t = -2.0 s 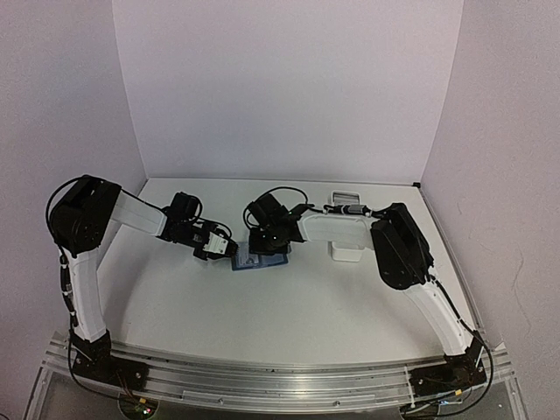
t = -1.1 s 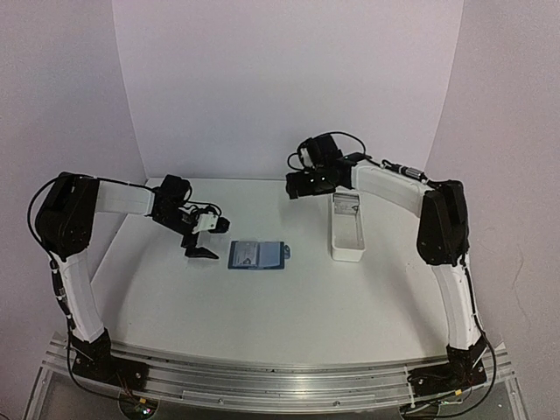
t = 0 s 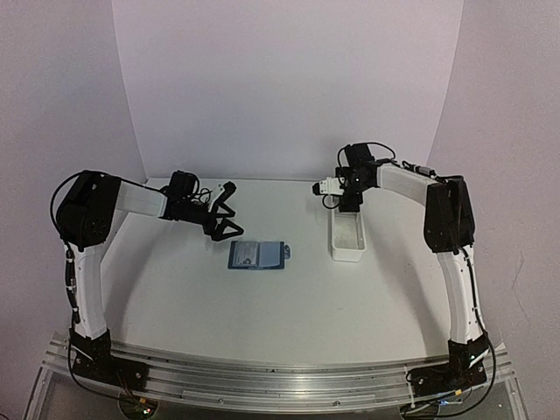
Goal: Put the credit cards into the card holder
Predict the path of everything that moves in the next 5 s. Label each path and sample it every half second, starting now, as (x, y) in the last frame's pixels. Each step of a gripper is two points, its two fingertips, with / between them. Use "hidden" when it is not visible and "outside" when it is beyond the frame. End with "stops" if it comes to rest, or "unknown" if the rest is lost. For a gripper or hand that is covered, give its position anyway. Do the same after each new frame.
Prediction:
robot's right gripper: (341, 208)/(339, 180) (341, 206)/(339, 178) (341, 210)/(338, 183) (342, 207)/(340, 186) (342, 204)/(341, 189) (342, 203)/(342, 194) (342, 199)/(342, 196) (343, 199)/(343, 199) (344, 200)/(344, 200) (344, 202)/(344, 202) (344, 194)/(344, 194)

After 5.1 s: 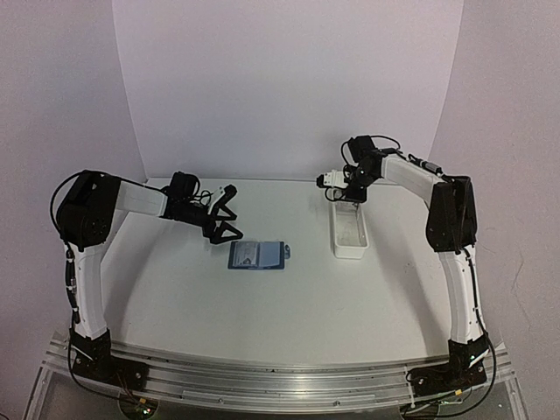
silver patterned credit card: (347, 203) (347, 203) (347, 201) (347, 197) (341, 183) (301, 140) (254, 169) (245, 173) (243, 199) (248, 238) (254, 240)
robot's left gripper: (235, 217)/(241, 236) (235, 218)/(241, 236) (235, 218)/(241, 237) (235, 219)/(241, 238) (236, 220)/(241, 238) (234, 184)/(237, 196) (237, 166)/(232, 177) (242, 178)/(241, 179) (240, 205)/(240, 205) (246, 243)/(246, 243) (252, 245)/(252, 245)
robot's right gripper: (344, 194)/(344, 194) (344, 195)/(344, 195) (343, 200)/(343, 198) (342, 200)/(342, 200) (343, 187)/(343, 187) (291, 134)/(291, 134) (243, 163)/(243, 163) (239, 161)/(239, 161) (252, 180)/(268, 182) (269, 237)/(280, 240) (274, 246)/(281, 248)

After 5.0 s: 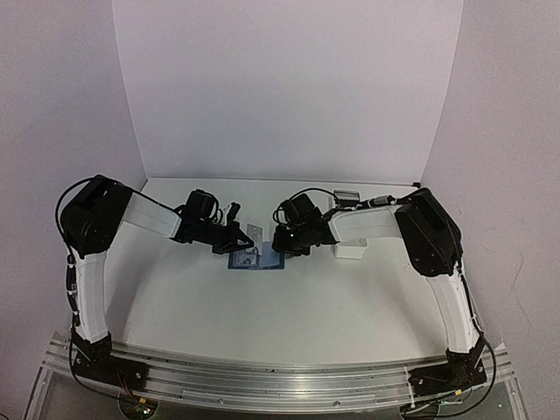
blue card holder: (257, 255) (258, 257) (258, 259) (257, 262) (253, 264) (248, 267) (243, 271) (241, 273) (242, 272) stops
silver patterned credit card: (254, 240) (254, 245) (254, 250) (252, 253) (249, 254) (245, 259) (243, 269) (247, 272) (251, 273) (253, 272) (256, 271)
robot's left gripper: (252, 245)/(252, 245) (252, 248)/(252, 248) (252, 255)/(252, 255) (253, 260)/(253, 260) (248, 260)/(248, 259) (242, 263)/(243, 263) (241, 275)/(241, 275) (248, 277)/(249, 276) (244, 273)/(256, 266) (244, 274)/(259, 267) (247, 274)/(265, 267)
robot's right gripper: (274, 246)/(281, 248) (274, 247)/(281, 249) (274, 246)/(280, 249) (278, 250)/(283, 253) (276, 260)/(278, 262) (268, 267)/(271, 269) (265, 266)/(268, 268) (264, 266)/(267, 268) (266, 265)/(269, 267) stops

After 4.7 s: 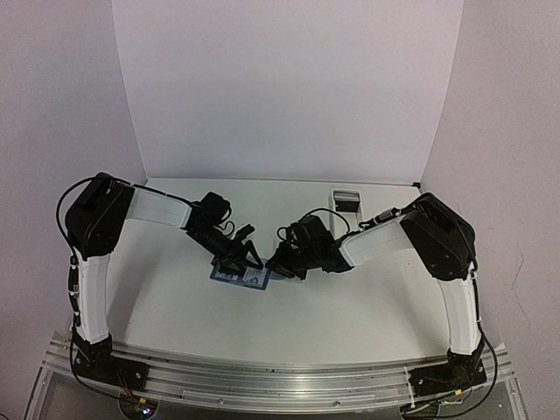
robot's left gripper: (247, 275)/(262, 268) (245, 272)/(265, 266) (234, 252)/(251, 249) (213, 263)/(229, 259) (214, 267)/(229, 263) stops
robot's right gripper: (267, 265)/(270, 267) (271, 264)/(277, 266) (267, 242)/(276, 247) (259, 255)/(270, 262) (259, 261)/(271, 268) (259, 258)/(270, 264) (262, 256)/(275, 262) (259, 256)/(270, 261) (258, 261)/(269, 266) (256, 257)/(267, 262) (250, 254)/(262, 259)

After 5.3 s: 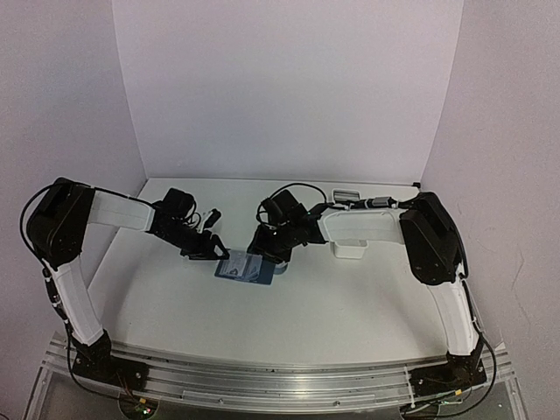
silver patterned credit card: (253, 267) (253, 266) (253, 266) (250, 265) (250, 264) (249, 264) (248, 263) (248, 263) (243, 260) (241, 258) (233, 259)
robot's left gripper: (217, 258)/(228, 257) (233, 255)/(246, 257) (237, 263)/(248, 263) (239, 266)/(250, 265) (240, 261)/(247, 260) (238, 263)/(250, 262) (239, 261)/(250, 258) (235, 261)/(246, 258) (232, 261)/(243, 259) (227, 260)/(238, 259) (219, 259)/(234, 261)
robot's right gripper: (248, 251)/(260, 257) (245, 251)/(256, 258) (246, 253)/(256, 261) (239, 246)/(249, 254) (244, 252)/(253, 260) (241, 247)/(250, 255) (240, 245)/(249, 253) (240, 245)/(249, 253) (248, 253)/(257, 260) (260, 256)/(268, 261) (262, 237)/(272, 240)

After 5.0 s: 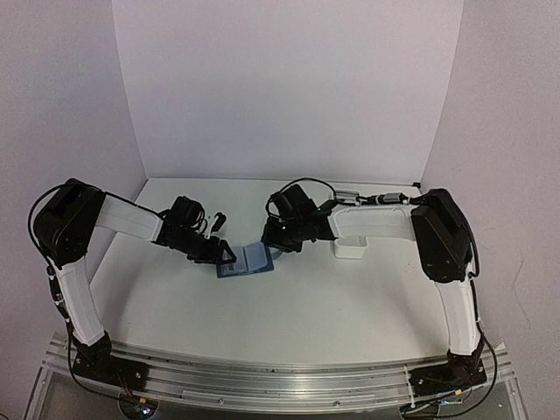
robot's left gripper: (219, 260)/(234, 261) (212, 257)/(230, 262) (211, 235)/(229, 244) (205, 227)/(225, 236) (200, 229)/(220, 235) (199, 227)/(220, 233) (200, 229)/(220, 234) stops
robot's right gripper: (263, 240)/(272, 243) (287, 189)/(306, 190) (331, 173)/(351, 154) (345, 210)/(347, 182) (346, 208)/(345, 181) (345, 210)/(345, 184) (347, 208)/(348, 183) (348, 204)/(350, 184) (348, 198)/(349, 187) (350, 193)/(350, 192) (350, 189)/(350, 189)

